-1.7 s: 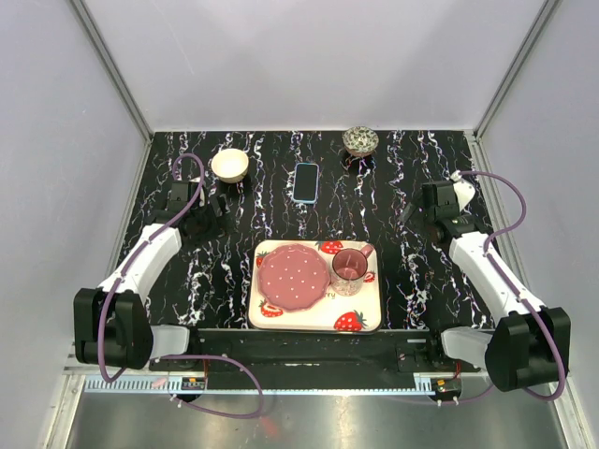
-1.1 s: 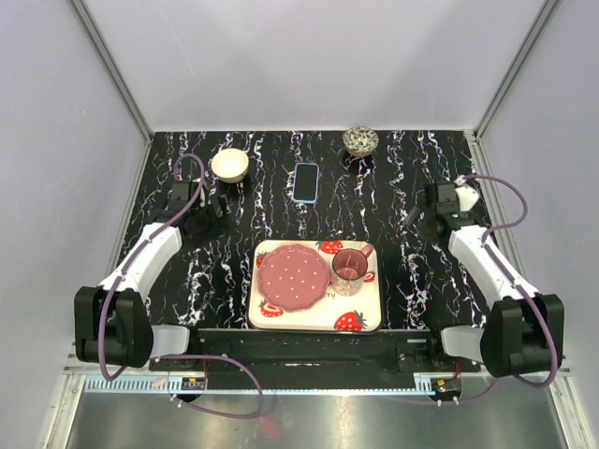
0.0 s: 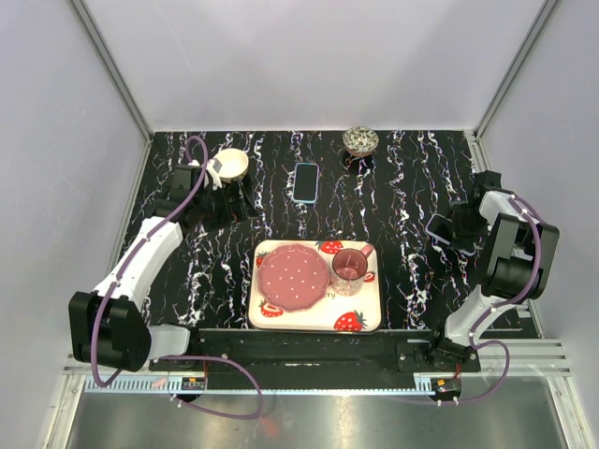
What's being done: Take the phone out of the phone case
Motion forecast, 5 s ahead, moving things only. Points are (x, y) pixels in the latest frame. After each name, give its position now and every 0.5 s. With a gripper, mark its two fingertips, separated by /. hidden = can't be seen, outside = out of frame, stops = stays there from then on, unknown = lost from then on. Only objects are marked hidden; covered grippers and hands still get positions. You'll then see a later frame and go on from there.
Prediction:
robot's right gripper: (449, 219)/(451, 247) (454, 218)/(450, 244) (454, 218)/(450, 244) (453, 227)/(453, 253) (448, 238)/(453, 264) (448, 240)/(452, 262) (450, 246)/(455, 269) (456, 235)/(463, 263) (449, 226)/(455, 253) (451, 223)/(455, 249) (453, 229)/(457, 252)

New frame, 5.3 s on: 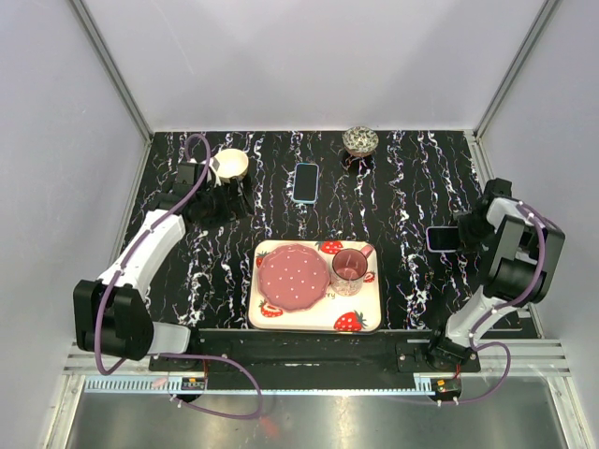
purple phone: (452, 239) (416, 208) (373, 170) (330, 187) (322, 188) (313, 189) (303, 177) (290, 156) (286, 137) stops
lavender phone case: (452, 239) (416, 208) (373, 170) (330, 187) (322, 188) (313, 189) (303, 177) (290, 156) (286, 137) stops
robot's left gripper: (226, 223)/(253, 213) (233, 203)/(259, 193) (269, 184)/(293, 177) (284, 189)/(305, 178) (287, 178)/(305, 163) (294, 180)/(312, 167) (306, 179)/(306, 178) (281, 156)/(282, 155) (277, 119)/(277, 118) (280, 119)/(279, 117) (283, 122)/(282, 120)
robot's right gripper: (452, 230)/(457, 251) (413, 200)/(424, 218) (368, 164)/(384, 174) (323, 184)/(340, 189) (312, 187)/(328, 189) (303, 188)/(320, 190) (298, 192)/(315, 194) (306, 171)/(329, 176) (318, 165)/(324, 175) (309, 159)/(311, 165) (307, 156)/(307, 156)

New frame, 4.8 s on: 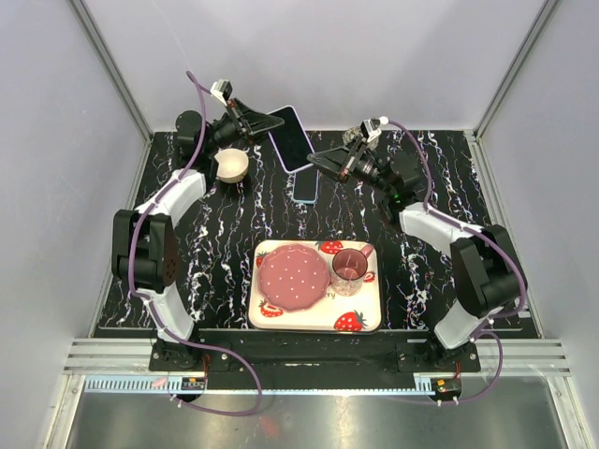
purple phone: (290, 139) (286, 130) (281, 118) (275, 102) (278, 99) (281, 96) (283, 111) (285, 135) (288, 145) (290, 152) (297, 159)
lavender phone case: (290, 139) (286, 130) (281, 118) (275, 102) (278, 99) (281, 96) (283, 111) (285, 135) (288, 145) (290, 152) (297, 159)
robot's left gripper: (284, 122)/(284, 120) (280, 116)/(280, 115) (269, 102)/(268, 101) (261, 89)/(260, 88) (256, 80)/(255, 79) (261, 77)/(259, 75) (266, 83)/(264, 81) (274, 117)/(273, 115) (280, 126)/(278, 124) (297, 136)/(296, 135) (302, 138)/(302, 137)
robot's right gripper: (308, 158)/(308, 158) (309, 151)/(309, 151) (306, 129)/(306, 129) (305, 110)/(305, 110) (303, 92)/(303, 92) (307, 99)/(307, 99) (310, 105)/(310, 105) (305, 153)/(307, 154) (291, 174)/(292, 177) (289, 178)/(290, 181) (296, 178)/(296, 178)

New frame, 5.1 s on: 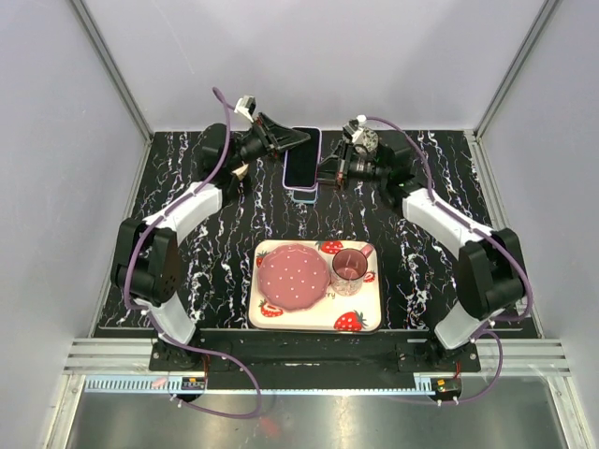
purple phone: (302, 159) (351, 160) (360, 193) (361, 195) (361, 195) hidden hidden hidden hidden (350, 205) (341, 200)
lavender phone case: (302, 159) (351, 160) (360, 194) (361, 196) (361, 196) (361, 196) (361, 196) hidden hidden (350, 211) (341, 207)
robot's left gripper: (310, 142)/(311, 137) (313, 175)/(328, 166) (315, 192)/(337, 199) (331, 197)/(353, 211) (335, 191)/(354, 203) (338, 193)/(355, 204) (345, 195)/(355, 202) (348, 193)/(354, 197) (350, 199)/(350, 199) (342, 206)/(342, 206) (335, 197)/(335, 197)
robot's right gripper: (304, 177)/(304, 177) (349, 174)/(349, 174) (360, 202)/(360, 202) (361, 207)/(361, 207) (358, 208)/(358, 208) (357, 208)/(357, 208) (358, 207)/(358, 207) (357, 202)/(357, 202) (357, 206)/(357, 206) (350, 214)/(350, 214) (342, 205)/(342, 205)

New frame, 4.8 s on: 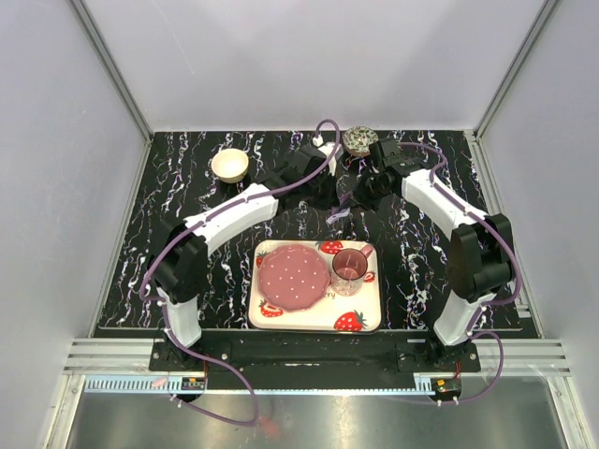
purple phone: (343, 201) (335, 196) (333, 167) (324, 152) (275, 155) (223, 170) (186, 184) (188, 192) (189, 201) stops
lavender phone case: (343, 208) (335, 205) (333, 216) (332, 217) (370, 186) (387, 179) (394, 181) (403, 182) (411, 183) stops
robot's left gripper: (337, 202)/(337, 202) (328, 197)/(329, 197) (324, 180)/(324, 180) (318, 146)/(318, 146) (260, 152)/(260, 152) (197, 176)/(197, 176) (173, 182)/(173, 182) (175, 192)/(175, 192) (167, 217)/(180, 192) (189, 182)/(215, 163) (199, 205)/(225, 188)
robot's right gripper: (344, 210)/(344, 210) (334, 206)/(334, 206) (335, 217)/(335, 217) (335, 229)/(335, 229) (369, 193)/(369, 193) (396, 195)/(396, 195) (393, 189)/(393, 189) (404, 179)/(405, 179) (417, 183)/(434, 201) (352, 153)/(376, 164) (310, 182)/(337, 188)

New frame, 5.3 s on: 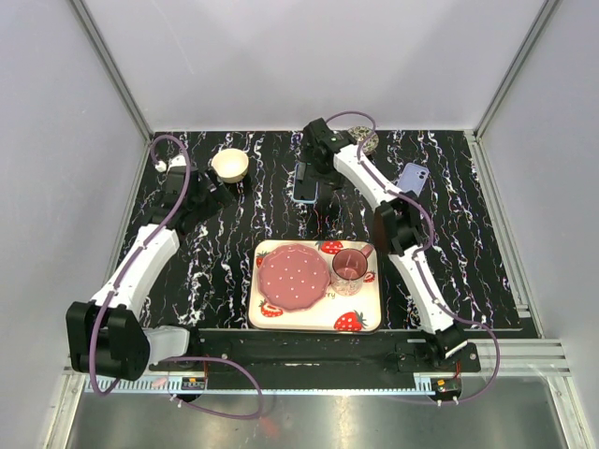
phone in light blue case: (305, 182) (305, 182) (305, 182) (305, 182) (307, 187) (310, 201) (309, 200) (308, 201) (305, 198) (295, 178) (297, 164)
robot's left gripper: (205, 213)/(231, 196) (210, 216)/(236, 201) (211, 216)/(238, 202) (210, 215)/(237, 201) (221, 222)/(248, 209) (254, 203)/(275, 188) (276, 203)/(294, 187) (299, 200)/(308, 194) (303, 198)/(304, 197) (293, 174)/(294, 173) (294, 161)/(294, 159)
robot's right gripper: (304, 184)/(330, 189) (292, 195)/(318, 196) (295, 194)/(321, 194) (294, 197)/(320, 195) (297, 201)/(317, 200) (299, 213)/(320, 215) (299, 209)/(317, 217) (295, 208)/(313, 217) (300, 202)/(322, 212) (307, 185)/(318, 198) (299, 175)/(301, 184)

